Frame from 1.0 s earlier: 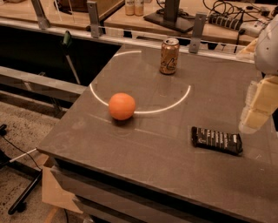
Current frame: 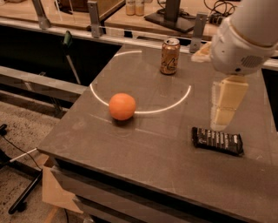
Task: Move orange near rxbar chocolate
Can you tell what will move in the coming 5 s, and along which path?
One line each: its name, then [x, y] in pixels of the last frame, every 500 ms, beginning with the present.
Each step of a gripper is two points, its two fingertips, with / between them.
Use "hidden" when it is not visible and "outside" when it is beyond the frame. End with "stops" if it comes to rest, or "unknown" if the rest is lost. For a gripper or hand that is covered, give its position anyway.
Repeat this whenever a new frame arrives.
orange: [122, 106] [122, 106] [122, 106] [122, 106] [122, 106] [122, 106] [122, 106] [120, 100] [126, 91] [153, 75] [182, 75]
robot gripper: [218, 128]/[193, 59] [199, 124]/[166, 60] [202, 124]/[170, 59] [177, 108]/[148, 53] [160, 108]/[134, 59] [146, 113]/[124, 70] [131, 118]/[112, 84] [124, 111]/[111, 90] [130, 102]/[117, 81] [156, 87]/[143, 64] [184, 88]/[172, 65]

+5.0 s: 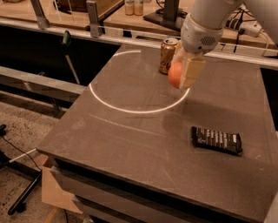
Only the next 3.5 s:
orange: [182, 75] [189, 88] [196, 100] [201, 109] [201, 110] [210, 112] [207, 111] [210, 112]
robot gripper: [184, 88]/[172, 65] [190, 101]/[180, 77] [197, 113]/[188, 90] [201, 123]/[193, 98] [201, 128]/[193, 98] [205, 134]/[193, 92] [210, 132]/[196, 84] [218, 121]/[204, 70]

